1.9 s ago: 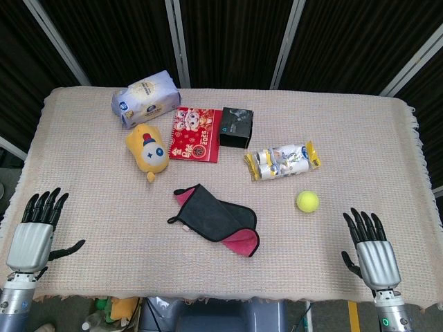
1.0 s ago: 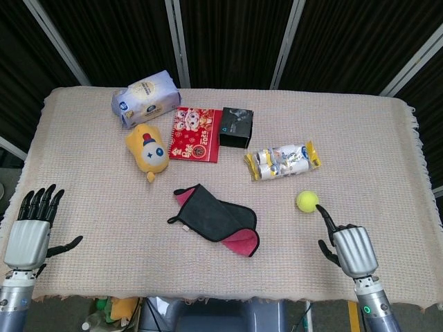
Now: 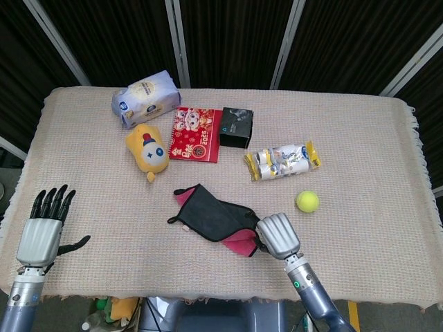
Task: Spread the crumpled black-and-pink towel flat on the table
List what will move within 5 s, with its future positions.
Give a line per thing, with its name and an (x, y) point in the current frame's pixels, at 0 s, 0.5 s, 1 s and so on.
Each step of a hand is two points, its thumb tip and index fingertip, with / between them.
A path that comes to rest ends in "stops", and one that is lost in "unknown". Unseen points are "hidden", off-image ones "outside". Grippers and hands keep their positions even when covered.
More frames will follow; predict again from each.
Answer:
black-and-pink towel: (217, 219) (217, 219) (217, 219) (217, 219) (217, 218) (215, 214) (215, 210) (216, 208) (216, 207) stops
left robot hand: (90, 237)/(75, 191) (91, 238)/(77, 192) (92, 239)/(79, 193) (94, 239)/(81, 194) (96, 240)/(85, 194) (115, 228)/(106, 185) (149, 221)/(145, 186) (174, 222)/(172, 193) (188, 226)/(184, 202) (193, 224)/(187, 209) (187, 211)/(182, 207)
right robot hand: (255, 238)/(246, 215) (253, 237)/(245, 215) (250, 237)/(247, 219) (250, 233)/(250, 223) (249, 232)/(249, 223) (241, 219)/(241, 211) (237, 201)/(236, 195) (236, 190)/(237, 185) (237, 187)/(237, 183) (239, 187)/(240, 183) (245, 186)/(246, 182)

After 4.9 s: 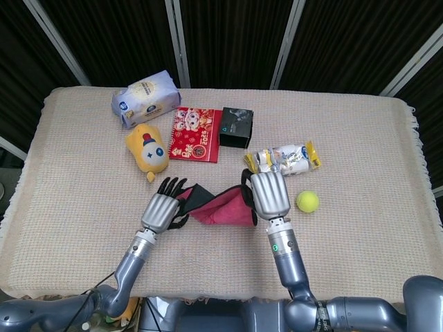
black-and-pink towel: (218, 206) (221, 201) (224, 195) (224, 180) (224, 171) (227, 155) (232, 159) (230, 188) (224, 196) (221, 201) (220, 206)
left robot hand: (188, 215)/(183, 210) (186, 197)/(181, 193) (187, 179)/(182, 175) (190, 158)/(185, 153) (195, 146)/(190, 140) (200, 134)/(195, 129) (202, 147)/(196, 143) (190, 185)/(186, 181) (182, 206)/(179, 202) (178, 218)/(175, 213) (175, 229)/(172, 225)
right robot hand: (243, 187)/(244, 183) (254, 185)/(255, 181) (267, 183)/(267, 178) (269, 169)/(270, 164) (265, 156)/(265, 151) (261, 141)/(261, 135) (263, 150)/(263, 145) (268, 189)/(268, 184) (269, 210)/(269, 205) (270, 220)/(270, 215) (271, 230)/(270, 225)

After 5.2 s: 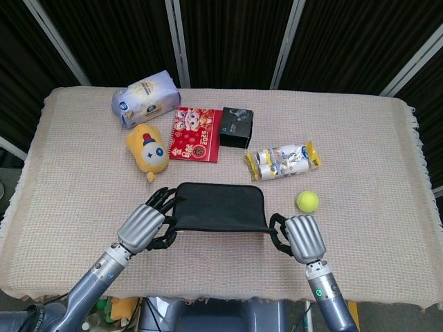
black-and-pink towel: (220, 208) (220, 212) (221, 215) (221, 219) (222, 222) (222, 225) (223, 231) (223, 233) stops
left robot hand: (175, 232)/(172, 228) (176, 237)/(174, 233) (180, 241)/(177, 238) (182, 247)/(179, 244) (183, 253)/(180, 249) (184, 258)/(182, 251) (184, 266)/(188, 243) (181, 268)/(187, 235) (171, 271)/(177, 230) (148, 266)/(149, 217) (120, 256)/(113, 207)
right robot hand: (272, 233)/(271, 228) (272, 240)/(271, 236) (271, 246)/(270, 242) (269, 253)/(268, 248) (269, 259)/(268, 254) (271, 263)/(267, 251) (274, 267)/(265, 238) (275, 268)/(264, 233) (279, 267)/(268, 230) (294, 262)/(285, 226) (320, 253)/(314, 218)

